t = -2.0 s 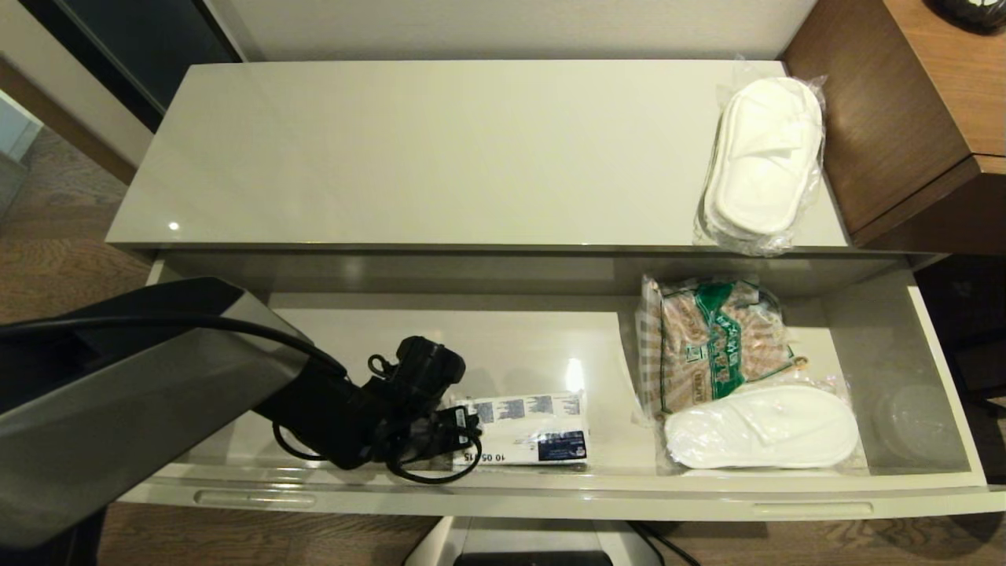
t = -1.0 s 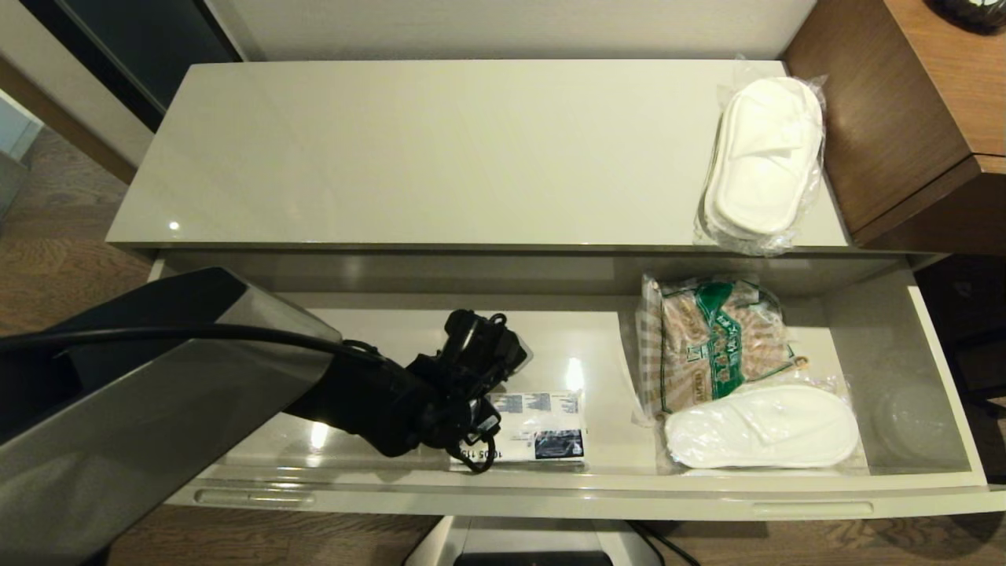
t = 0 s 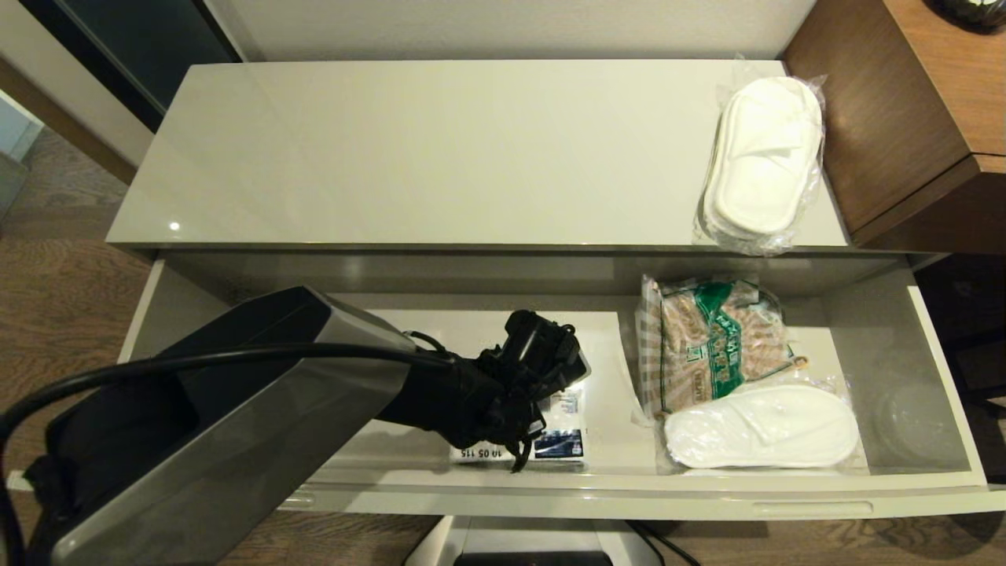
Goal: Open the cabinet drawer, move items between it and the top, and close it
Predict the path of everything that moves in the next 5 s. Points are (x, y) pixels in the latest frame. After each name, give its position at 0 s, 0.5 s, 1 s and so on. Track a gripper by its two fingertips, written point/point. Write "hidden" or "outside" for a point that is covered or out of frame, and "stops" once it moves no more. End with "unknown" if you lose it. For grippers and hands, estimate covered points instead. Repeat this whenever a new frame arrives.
white and blue tissue pack: (517, 428) (517, 429) (523, 434) (532, 432) (536, 412) (510, 388) (488, 369) (495, 375) stops
robot's left gripper: (504, 357)/(532, 420) (508, 362)/(535, 426) (521, 372)/(545, 437) (525, 370)/(550, 434) (513, 339)/(543, 395) (470, 318)/(502, 367) (479, 318)/(513, 368) (508, 326)/(546, 380) (541, 345)/(580, 405) (548, 354)/(586, 416) (544, 370)/(582, 430)

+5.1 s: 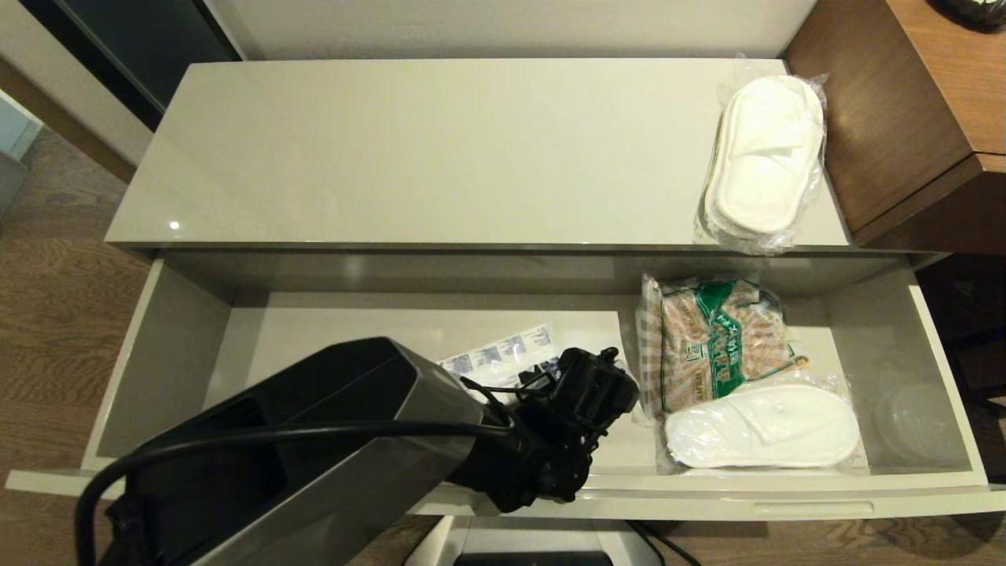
robot's left gripper: (544, 370)/(582, 430) (514, 371)/(558, 424) (484, 376)/(534, 425) (464, 373)/(515, 419) (457, 358)/(505, 403) (467, 344)/(513, 390) (479, 334)/(522, 381) (486, 341)/(528, 389) (495, 349)/(536, 400) (495, 360)/(537, 415) (504, 359)/(548, 415)

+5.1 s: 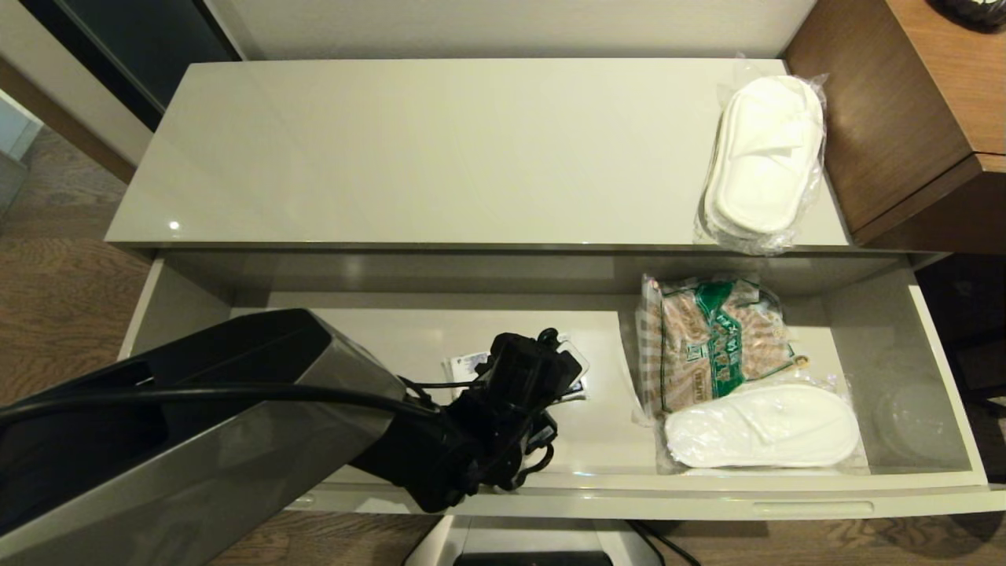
robot's left gripper: (506, 360)/(550, 417) (506, 361)/(550, 417) (508, 363)/(552, 420) (507, 362)/(551, 418) (500, 365)/(543, 419) (495, 369)/(537, 422) (491, 373)/(532, 425) (488, 374)/(529, 426) (485, 371)/(526, 422) (481, 369)/(518, 412) (491, 383)/(504, 399)

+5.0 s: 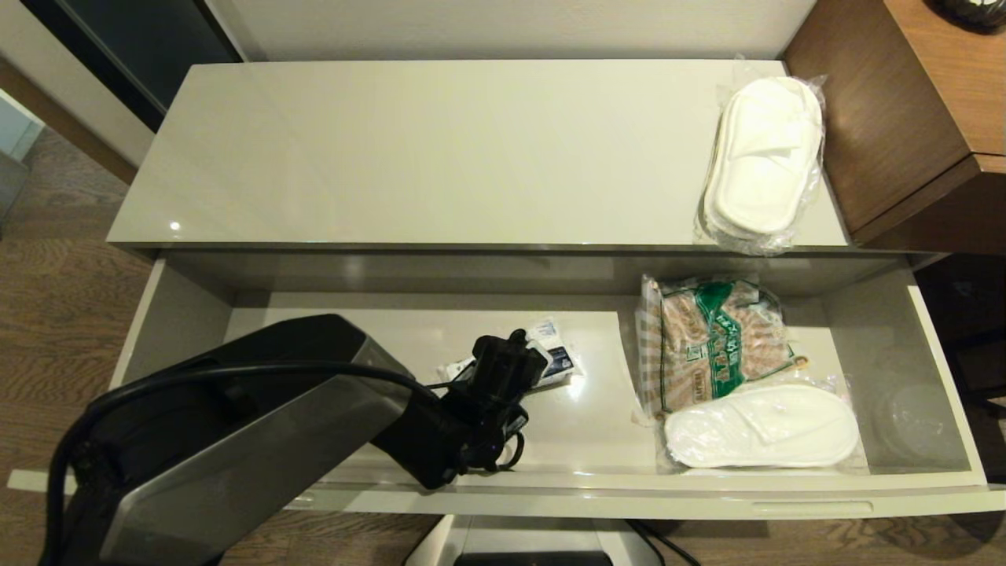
white and blue tissue pack: (508, 366) (508, 367) (519, 379) (507, 343) (484, 299) (389, 209) (306, 131) stops
robot's left gripper: (491, 383)/(504, 399) (492, 386)/(504, 399) (500, 392)/(510, 404) (502, 386)/(515, 399) (441, 308)/(458, 320) (362, 181)/(382, 188) (302, 157)/(335, 166) (289, 164)/(341, 177) (255, 152)/(344, 178) (91, 254)/(179, 276) outside

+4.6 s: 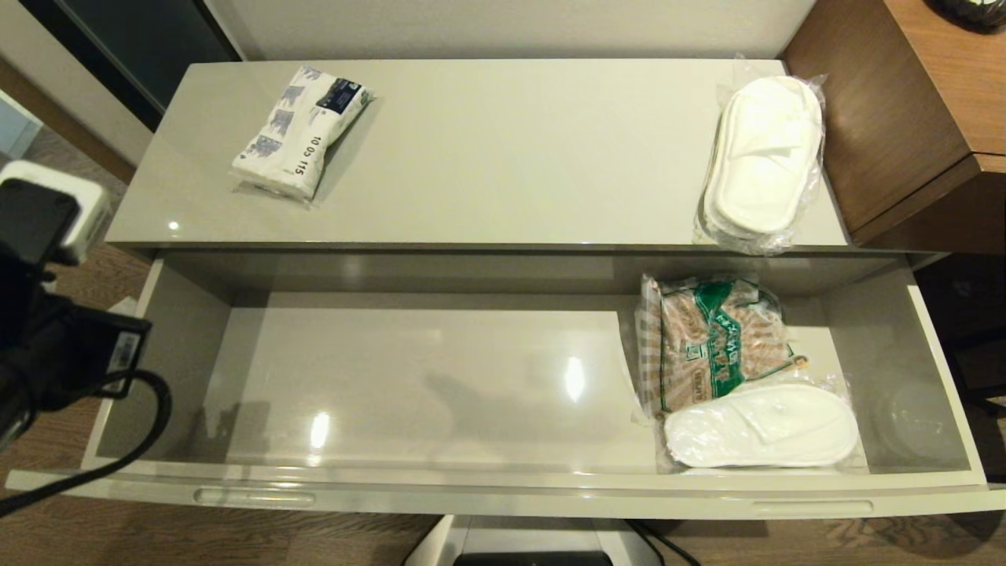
robot's left gripper: (60, 290)/(137, 308) outside outside outside outside outside stops
robot's right gripper: outside outside outside outside outside outside outside (758, 409)/outside outside outside (904, 315)/(906, 317)

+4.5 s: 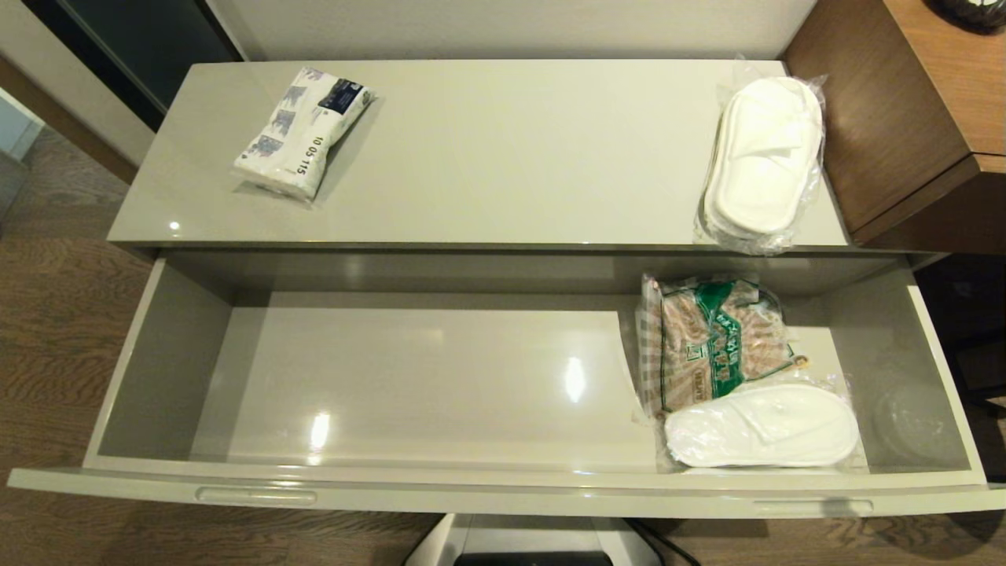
wrapped white slippers: (764, 159) (764, 159) (764, 159) (764, 159) (764, 159) (764, 159) (765, 150) (767, 138) stops
robot's right gripper: outside (889, 317)/(890, 319) (812, 314)/(814, 315) (848, 276)/(850, 277) (838, 255)/(840, 255) (800, 243)/(827, 245) (761, 228)/(825, 233) (809, 214)/(895, 219) (835, 204)/(930, 208) (803, 190)/(895, 196) (733, 208)/(816, 200)

